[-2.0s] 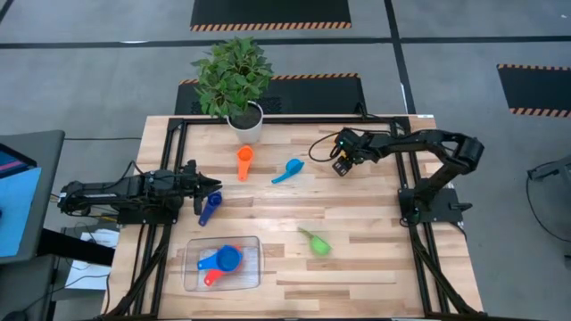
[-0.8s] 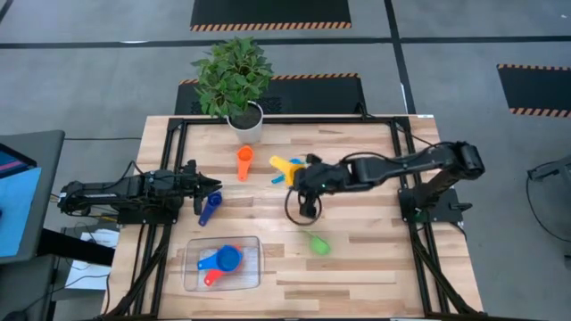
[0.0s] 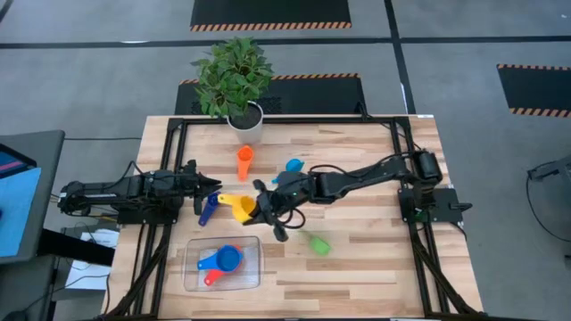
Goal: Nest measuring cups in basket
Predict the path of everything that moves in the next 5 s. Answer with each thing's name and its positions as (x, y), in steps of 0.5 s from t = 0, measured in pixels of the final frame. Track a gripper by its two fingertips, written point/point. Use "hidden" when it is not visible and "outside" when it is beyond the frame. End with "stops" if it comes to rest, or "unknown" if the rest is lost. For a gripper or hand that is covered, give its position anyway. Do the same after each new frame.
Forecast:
yellow measuring cup: (238, 207) (238, 226) (235, 231) (231, 230) (222, 234) (219, 244) (219, 252) stops
robot's right gripper: (243, 226)/(243, 226) (246, 243)/(246, 243) (243, 249)/(243, 249) (236, 247)/(236, 247) (231, 250)/(230, 250) (230, 266)/(229, 265) (229, 268)/(229, 267) (229, 266)/(229, 266) (229, 268)/(227, 264) (228, 269)/(225, 262) (227, 265)/(223, 255)

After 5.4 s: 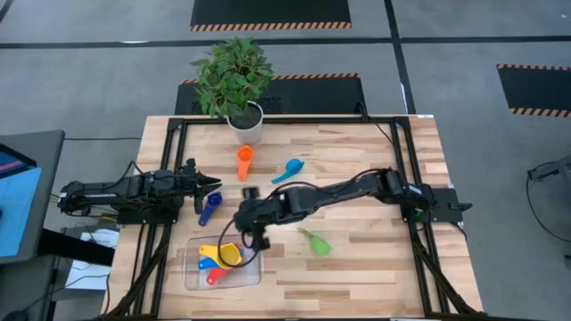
green measuring cup: (317, 243) (317, 243) (317, 243) (317, 243) (317, 243) (317, 243) (304, 232) (293, 224) stops
robot's right gripper: (242, 229)/(240, 220) (310, 187)/(311, 181) (345, 191)/(347, 186) (329, 236)/(331, 231) (323, 245)/(324, 240) (323, 247)/(324, 242) (320, 248)/(322, 244) (320, 240)/(321, 236) (315, 205)/(317, 202) (328, 186)/(333, 178) (325, 198)/(333, 187)

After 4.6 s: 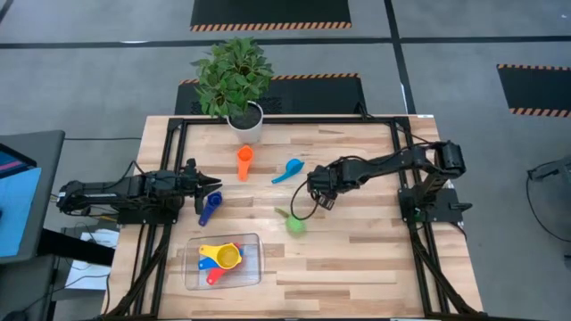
green measuring cup: (293, 223) (293, 223) (293, 223) (293, 223) (293, 223) (293, 223) (293, 223) (292, 224) (287, 228) (277, 235) (277, 235)
robot's right gripper: (328, 190)/(334, 179) (325, 200)/(332, 189) (324, 192)/(330, 180) (307, 215)/(308, 205) (298, 219)/(300, 208) (294, 224)/(296, 213) (295, 228)/(297, 217) (296, 232)/(298, 221) (295, 231)/(299, 222) (287, 229)/(289, 218) (277, 225)/(279, 211)

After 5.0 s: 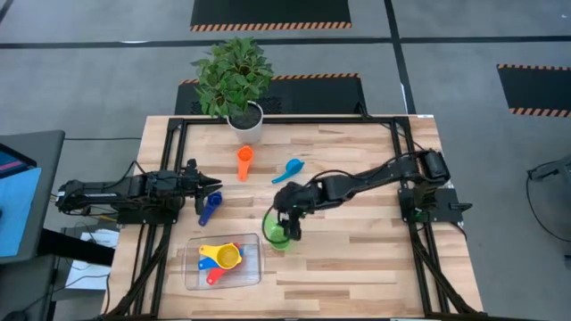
green measuring cup: (277, 235) (277, 234) (276, 235) (275, 235) (252, 238) (228, 240) (221, 246) (215, 252) (216, 254) stops
robot's right gripper: (277, 225)/(279, 211) (281, 233)/(285, 219) (284, 237)/(287, 224) (281, 227)/(281, 226) (278, 192)/(278, 191) (235, 227)/(235, 227) (219, 238)/(219, 237) (223, 240)/(224, 239) (222, 243)/(222, 243) (223, 247)/(224, 246) (223, 248)/(225, 244)

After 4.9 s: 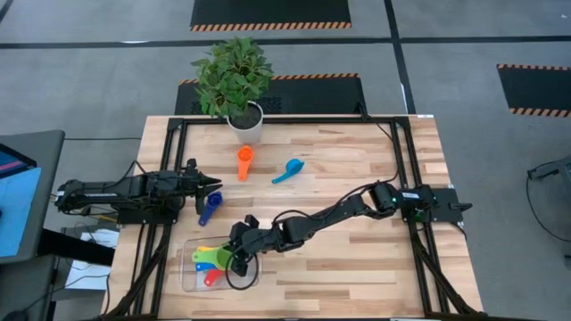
yellow measuring cup: (219, 257) (219, 256) (219, 255) (219, 254) (219, 254) (219, 254) (219, 254) (219, 254) (224, 254) (230, 253) (237, 253)
green measuring cup: (218, 258) (218, 257) (219, 256) (219, 256) (219, 256) (219, 256) (219, 256) (219, 256) (224, 256) (230, 255) (236, 254)
large blue measuring cup: (219, 259) (219, 259) (220, 259) (220, 259) (220, 259) (220, 259) (220, 259) (220, 259) (225, 258) (230, 257) (237, 256)
red measuring cup: (221, 264) (222, 263) (222, 263) (222, 263) (222, 263) (222, 263) (222, 263) (222, 263) (227, 262) (233, 262) (240, 261)
clear plastic basket: (220, 263) (221, 262) (221, 261) (221, 261) (221, 261) (221, 261) (221, 261) (221, 261) (226, 261) (232, 261) (239, 260)
robot's left gripper: (222, 183)/(223, 186) (222, 183)/(223, 186) (222, 183)/(223, 186) (219, 188)/(220, 191) (211, 201)/(211, 203) (186, 213)/(186, 216) (180, 235)/(180, 238) (175, 261)/(176, 265) (183, 253)/(184, 257) (194, 234)/(195, 238) (209, 226)/(210, 229)
robot's right gripper: (223, 248)/(224, 245) (222, 248)/(225, 240) (231, 234)/(232, 225) (304, 193)/(306, 189) (324, 191)/(325, 187) (321, 191)/(322, 187) (320, 186)/(321, 183) (307, 193)/(308, 189) (302, 204)/(303, 200) (300, 209)/(301, 205) (295, 213)/(296, 209)

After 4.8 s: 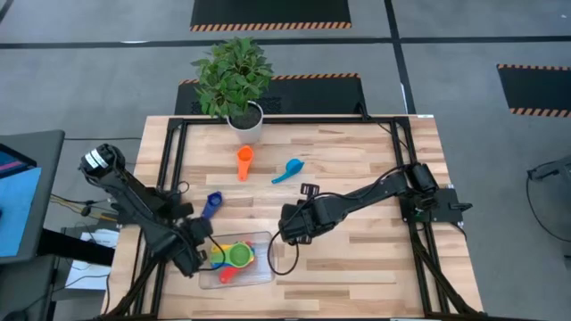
yellow measuring cup: (234, 253) (242, 252) (248, 251) stops
green measuring cup: (233, 255) (241, 254) (247, 253) stops
large blue measuring cup: (234, 257) (242, 255) (247, 255) stops
red measuring cup: (236, 261) (245, 260) stops
clear plastic basket: (236, 260) (244, 259) (250, 258) stops
robot's left gripper: (203, 227)/(204, 230) (213, 217)/(214, 221) (217, 217)/(219, 221) (215, 214)/(216, 218) (215, 214)/(216, 218) (215, 214)/(216, 218) (215, 214)/(217, 218) (214, 211)/(215, 214) (215, 208)/(216, 212) (215, 205)/(216, 209) (214, 203)/(216, 206)
robot's right gripper: (299, 210)/(300, 207) (291, 210)/(292, 206) (278, 202)/(279, 198) (270, 205)/(270, 201) (275, 224)/(275, 220) (276, 234)/(275, 231) (281, 202)/(281, 198) (300, 172)/(300, 169) (310, 158)/(309, 154) (333, 138)/(332, 135) (336, 142)/(334, 134)

